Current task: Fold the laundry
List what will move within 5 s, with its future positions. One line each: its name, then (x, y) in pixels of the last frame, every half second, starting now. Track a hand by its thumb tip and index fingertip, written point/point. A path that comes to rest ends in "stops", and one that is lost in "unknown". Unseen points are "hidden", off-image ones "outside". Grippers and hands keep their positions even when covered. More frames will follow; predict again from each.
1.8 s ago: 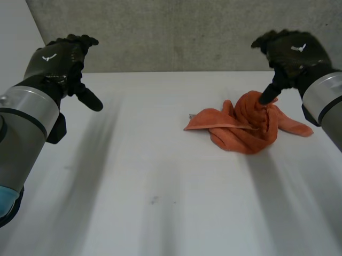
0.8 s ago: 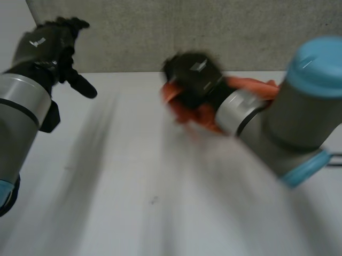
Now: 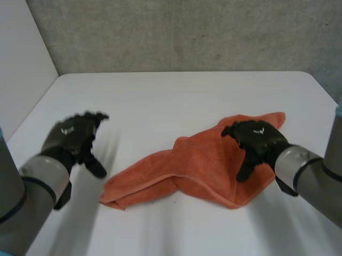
orange towel: (206, 163) (206, 163) (203, 159) (197, 156) (195, 155) (194, 153) (178, 147) (175, 143) (174, 101) (166, 84) (170, 129)
left robot hand: (103, 175)/(108, 117) (108, 190)/(114, 159) (103, 173)/(108, 157) (95, 157)/(98, 143) (91, 155)/(95, 142) (90, 155)/(94, 142) (79, 148)/(83, 135) (73, 134)/(79, 121) (71, 121)/(77, 109) (75, 143)/(81, 128) (75, 154)/(81, 136)
right robot hand: (240, 179)/(222, 134) (239, 205)/(222, 163) (267, 201)/(249, 162) (280, 185)/(263, 155) (275, 180)/(261, 158) (269, 169)/(256, 152) (278, 136)/(271, 126) (279, 120)/(271, 111) (277, 111)/(267, 102) (253, 139)/(247, 128) (263, 150)/(257, 139)

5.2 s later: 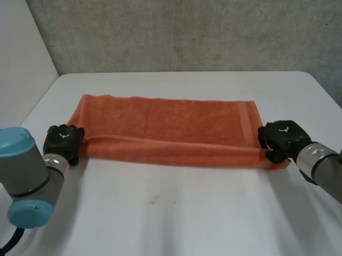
orange towel: (174, 132) (174, 137) (175, 142) (175, 147) (174, 147) (172, 146) (171, 146) (178, 149) (185, 152) (190, 154) (186, 154)
left robot hand: (75, 162)/(82, 141) (72, 152)/(78, 134) (69, 143)/(75, 127) (66, 133)/(72, 119) (67, 137)/(70, 111) (68, 140)/(69, 103) (69, 143)/(68, 95) (70, 146)/(70, 97) (71, 148)/(72, 98) (102, 150)/(108, 99) (148, 152)/(160, 101)
right robot hand: (269, 157)/(264, 147) (272, 148)/(265, 138) (275, 140)/(266, 129) (278, 131)/(267, 119) (281, 145)/(269, 129) (283, 158)/(272, 139) (285, 172)/(274, 149) (235, 174)/(218, 153) (185, 176)/(163, 156) (189, 176)/(167, 148) (231, 172)/(216, 130)

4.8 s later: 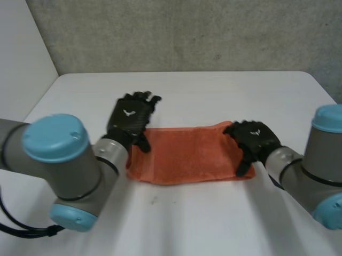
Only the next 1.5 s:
orange towel: (190, 154) (180, 154) (170, 154) (162, 155)
left robot hand: (148, 150)/(161, 99) (148, 154)/(158, 104) (148, 159)/(156, 110) (148, 162)/(154, 114)
right robot hand: (239, 174)/(224, 132) (218, 169)/(203, 126) (197, 163)/(181, 120) (180, 159)/(164, 116)

